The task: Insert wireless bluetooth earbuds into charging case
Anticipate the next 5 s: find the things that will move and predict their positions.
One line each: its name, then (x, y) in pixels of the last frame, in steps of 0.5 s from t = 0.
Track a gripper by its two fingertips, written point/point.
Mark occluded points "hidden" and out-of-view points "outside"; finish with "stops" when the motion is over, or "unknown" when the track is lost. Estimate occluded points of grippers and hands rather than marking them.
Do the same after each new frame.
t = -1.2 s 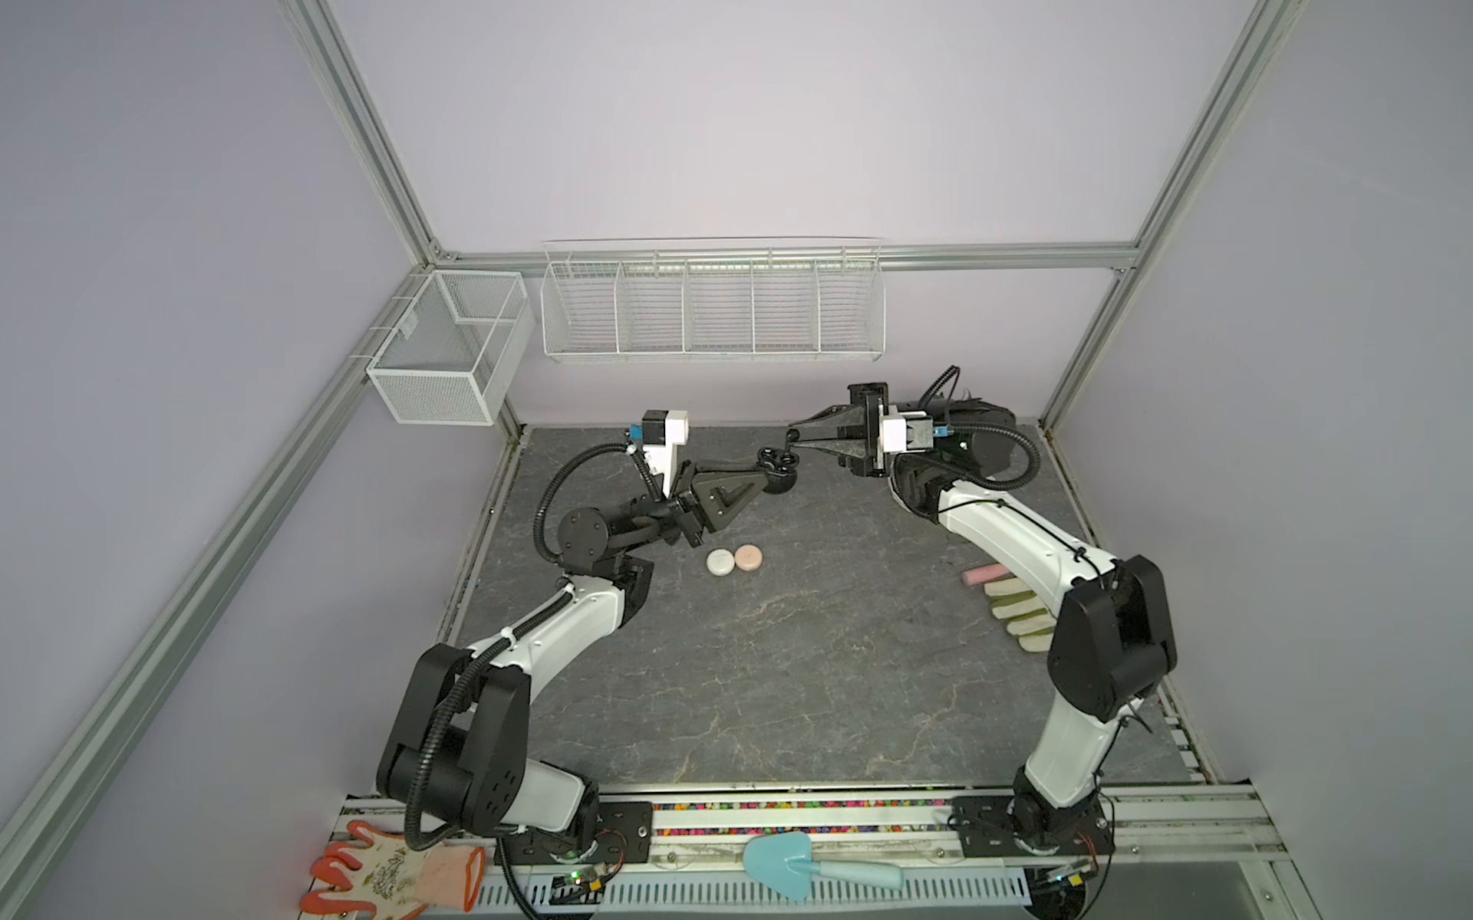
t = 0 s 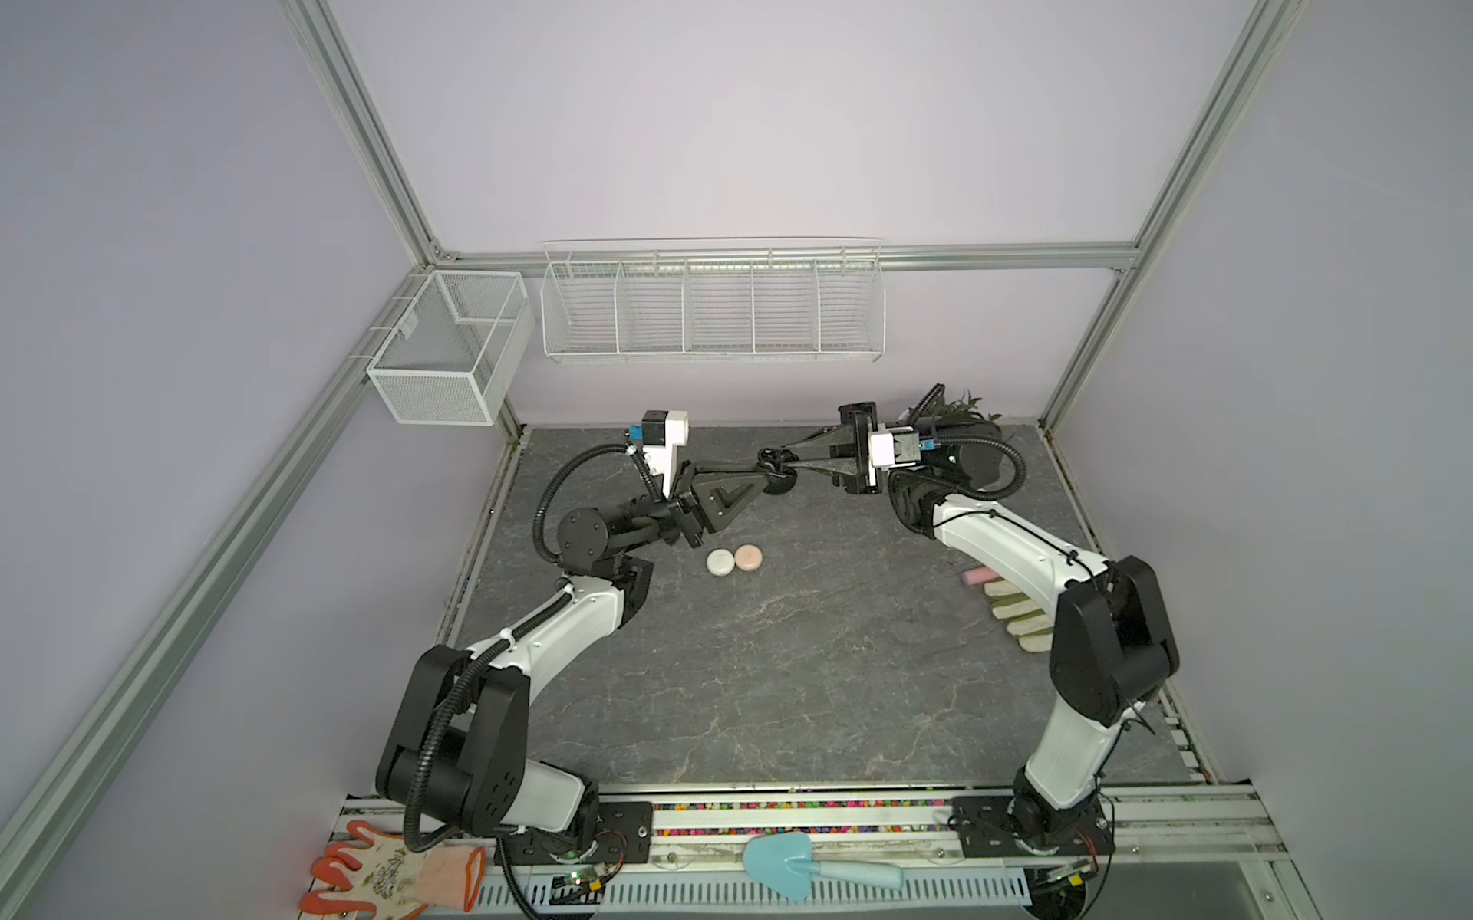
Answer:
black round earbud charging case: (778, 472) (778, 472) (778, 472) (777, 469) (774, 467) (780, 481) (786, 493) (787, 495) (786, 496) (779, 497) (719, 526)
robot's left gripper: (765, 471)/(765, 480) (766, 474)/(766, 482) (766, 474)/(766, 483) (764, 470)/(764, 478) (762, 466)/(762, 474) (767, 487)/(767, 496) (775, 493)/(776, 504) (775, 497)/(776, 507) (774, 498)/(776, 508) (775, 498)/(775, 508) (692, 536)/(695, 533)
robot's right gripper: (789, 466)/(789, 455) (790, 470)/(790, 458) (791, 472)/(790, 457) (791, 480)/(790, 448) (789, 483)/(787, 442) (830, 449)/(830, 404) (802, 463)/(812, 462) (786, 466)/(786, 468) (789, 483)/(792, 485) (792, 484)/(794, 484) (815, 540)/(841, 526)

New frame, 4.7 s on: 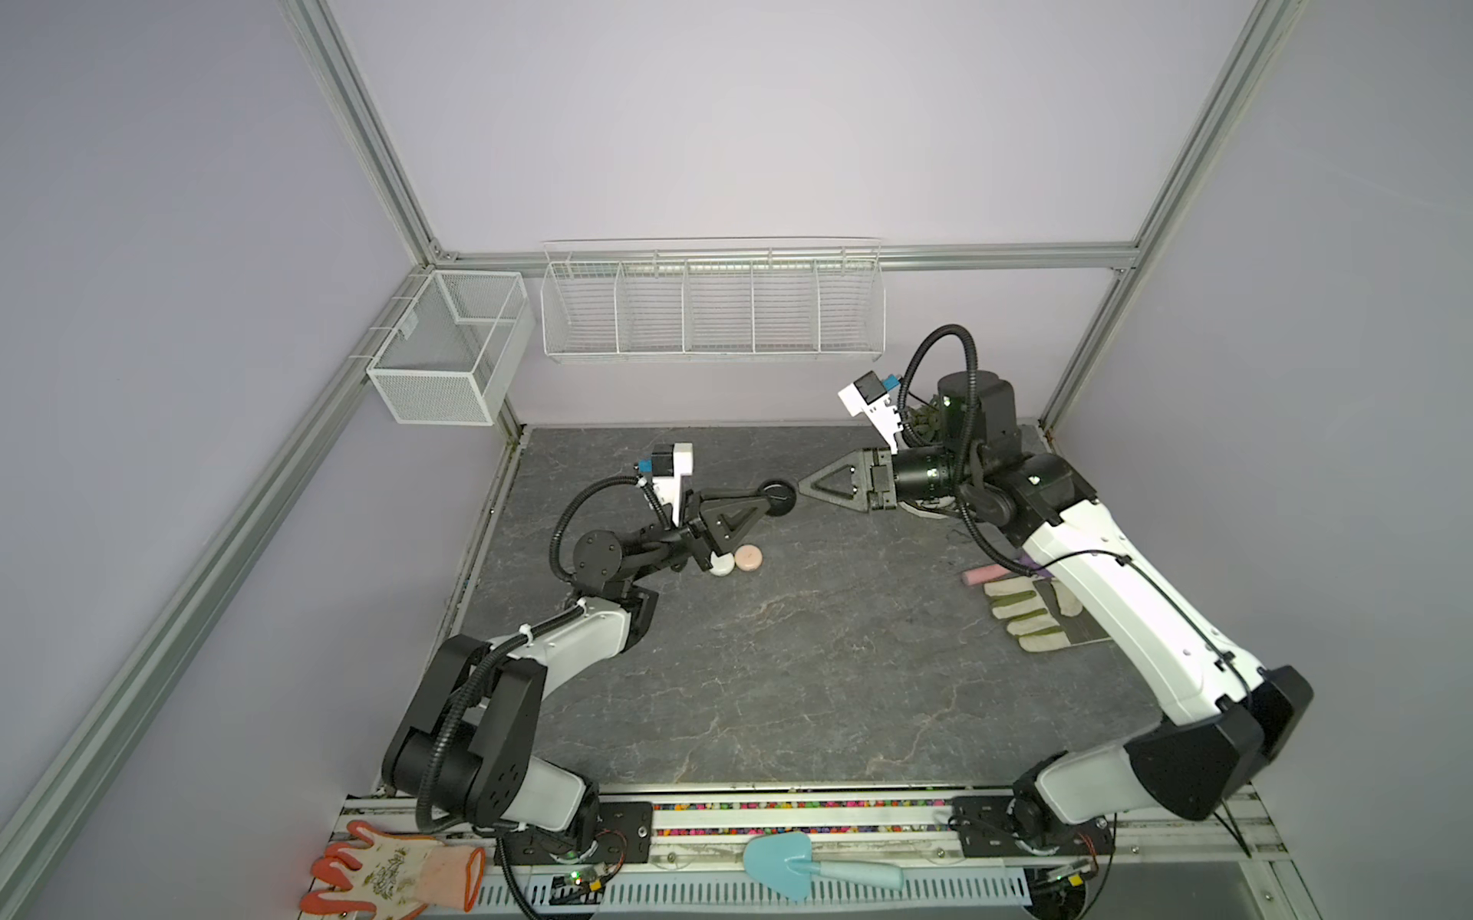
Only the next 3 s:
black round earbud charging case: (776, 497) (681, 545) (686, 555) (691, 564) stops
robot's left gripper: (764, 496)/(765, 503) (677, 553)/(680, 548) (685, 569)/(690, 563) (665, 580)/(694, 556) (577, 545)/(635, 529) (554, 561)/(612, 550) unknown
robot's right gripper: (801, 491)/(810, 486) (824, 546)/(853, 532) (840, 522)/(872, 509) (857, 537)/(900, 518) (945, 562)/(997, 556) (958, 547)/(1008, 546) unknown

